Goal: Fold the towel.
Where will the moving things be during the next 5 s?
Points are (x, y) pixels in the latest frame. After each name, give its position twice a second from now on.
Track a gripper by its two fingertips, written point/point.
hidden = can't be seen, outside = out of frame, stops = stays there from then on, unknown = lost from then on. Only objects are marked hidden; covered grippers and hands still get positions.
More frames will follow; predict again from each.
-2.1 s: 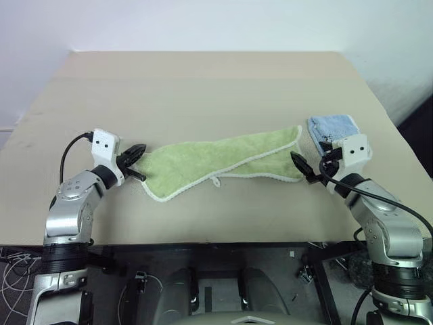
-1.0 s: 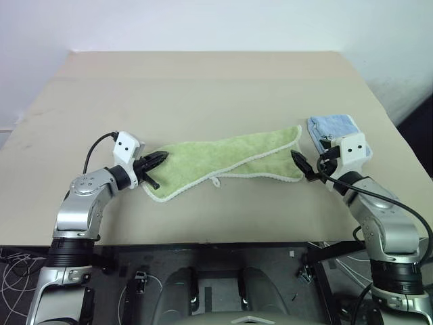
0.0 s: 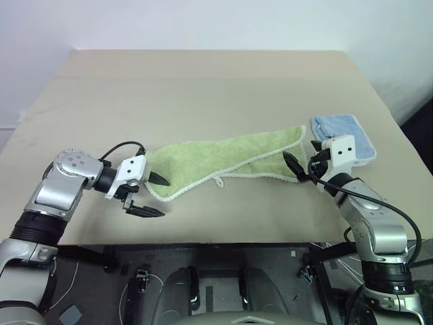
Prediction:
green towel: (221, 160) (221, 160) (222, 159) (222, 158) (222, 158) (222, 157) (224, 138) (218, 88) (208, 130) (205, 144) (204, 140)
left gripper: (165, 215)/(170, 185) (156, 213)/(163, 186) (166, 193)/(166, 190) (163, 188)/(162, 186) (163, 191)/(162, 188) (163, 182)/(162, 178) (151, 118)/(150, 115) (122, 47)/(119, 45) (117, 118)/(114, 116) (118, 139)/(115, 137) (128, 126)/(124, 123)
right gripper: (283, 152)/(311, 141) (280, 151)/(309, 142) (279, 153)/(308, 144) (280, 150)/(306, 129) (295, 148)/(300, 125) (299, 134)/(299, 130) (311, 110)/(312, 106) (323, 66)/(325, 62) (299, 153)/(300, 150) (293, 150)/(294, 147) (284, 125)/(286, 120)

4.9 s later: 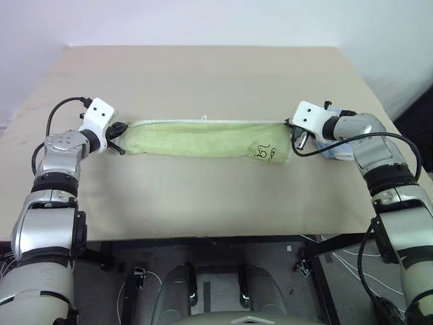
green towel: (204, 139) (204, 140) (204, 140) (208, 138) (200, 138) (195, 137) (192, 136) (196, 135) (194, 134) (193, 134) (206, 134)
left gripper: (128, 126)/(125, 124) (131, 126)/(120, 121) (119, 111)/(93, 108) (160, 133)/(141, 113) (178, 137)/(161, 115) (182, 143)/(165, 121) (186, 149)/(170, 127) (187, 154)/(173, 132) (188, 155)/(174, 133) stops
right gripper: (285, 124)/(286, 121) (283, 131)/(288, 117) (297, 134)/(320, 110) (271, 158)/(274, 163) (269, 144)/(277, 164) (267, 135)/(274, 156) (268, 126)/(274, 149) (275, 131)/(282, 152) (272, 133)/(280, 154) (263, 125)/(269, 144) (272, 121)/(276, 134)

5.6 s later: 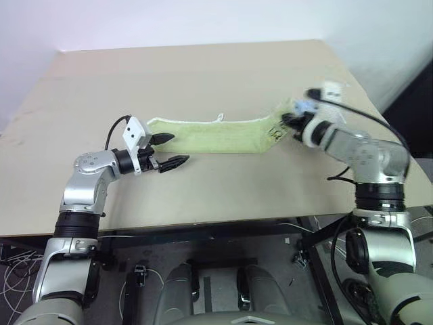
green towel: (222, 134) (209, 134) (204, 133) (204, 133) (204, 133) (204, 133) (203, 131) (201, 130) stops
left gripper: (189, 157)/(175, 136) (188, 156)/(172, 137) (183, 153)/(167, 138) (171, 144)/(161, 139) (160, 136)/(155, 140) (154, 130)/(149, 143) (150, 134)/(149, 140) (169, 135)/(165, 137) (205, 137)/(195, 133) (219, 130)/(204, 122) (191, 113)/(180, 109)
right gripper: (282, 116)/(283, 121) (239, 127)/(249, 125) (219, 129)/(236, 119) (226, 119)/(238, 112) (234, 108)/(239, 105) (242, 109)/(244, 106) (245, 116)/(248, 113) (249, 125)/(251, 123) (253, 136)/(256, 134) (253, 139)/(255, 137) (234, 129)/(236, 126)

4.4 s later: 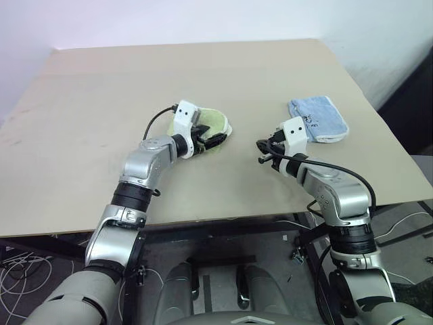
green towel: (200, 129) (199, 129) (198, 130) (196, 130) (196, 130) (205, 129) (194, 125) (55, 120) (62, 126) (70, 133) (69, 136)
left gripper: (227, 135)/(210, 127) (190, 108)/(177, 103) (194, 137)/(191, 135) (168, 101)/(166, 102) (175, 123)/(164, 137) (189, 131)/(179, 146) (177, 127)/(173, 133) (45, 117)/(41, 121) (95, 125)/(92, 128) (145, 133)/(142, 135) (187, 132)/(170, 125)
right gripper: (256, 143)/(258, 141) (239, 125)/(241, 123) (212, 142)/(215, 139) (222, 118)/(225, 116) (238, 136)/(241, 134) (242, 140)/(245, 138) (243, 143)/(245, 141) (242, 144)/(244, 142) (245, 142)/(248, 140) (249, 141)/(251, 139) (263, 134)/(265, 132)

